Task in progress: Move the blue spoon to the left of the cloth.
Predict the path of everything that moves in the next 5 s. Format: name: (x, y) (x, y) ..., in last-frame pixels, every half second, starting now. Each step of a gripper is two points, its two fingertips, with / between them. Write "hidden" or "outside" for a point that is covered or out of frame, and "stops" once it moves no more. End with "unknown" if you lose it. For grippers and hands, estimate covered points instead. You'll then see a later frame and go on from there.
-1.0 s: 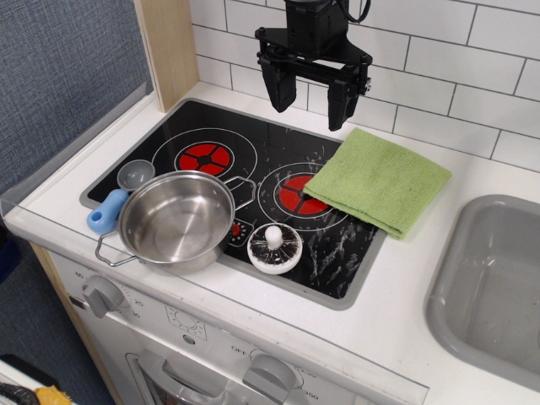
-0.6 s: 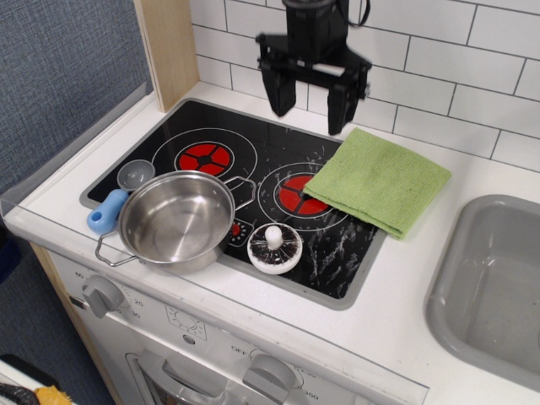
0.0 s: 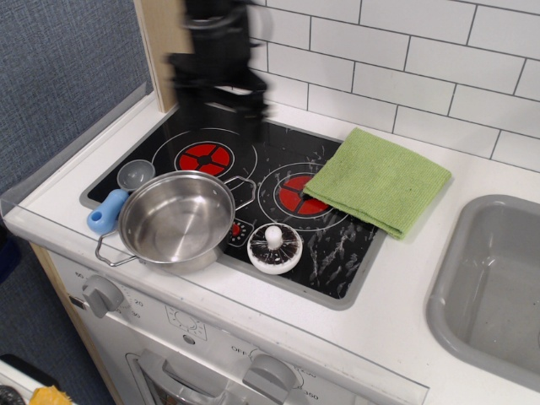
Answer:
blue-handled spoon with grey bowl: (121, 195) (121, 195) (121, 195) (121, 195) (118, 195) (164, 161) (209, 126) (251, 106) (276, 140) (286, 135) (289, 134)
black robot gripper: (193, 123)/(249, 143) (52, 165)/(104, 185) (40, 192)/(93, 212) (57, 206)/(106, 227) (61, 214)/(109, 235) (117, 180)/(160, 197) (173, 146)/(211, 159) (224, 126)/(256, 135) (250, 163)/(281, 170) (257, 144)/(297, 153) (253, 121)/(310, 132)

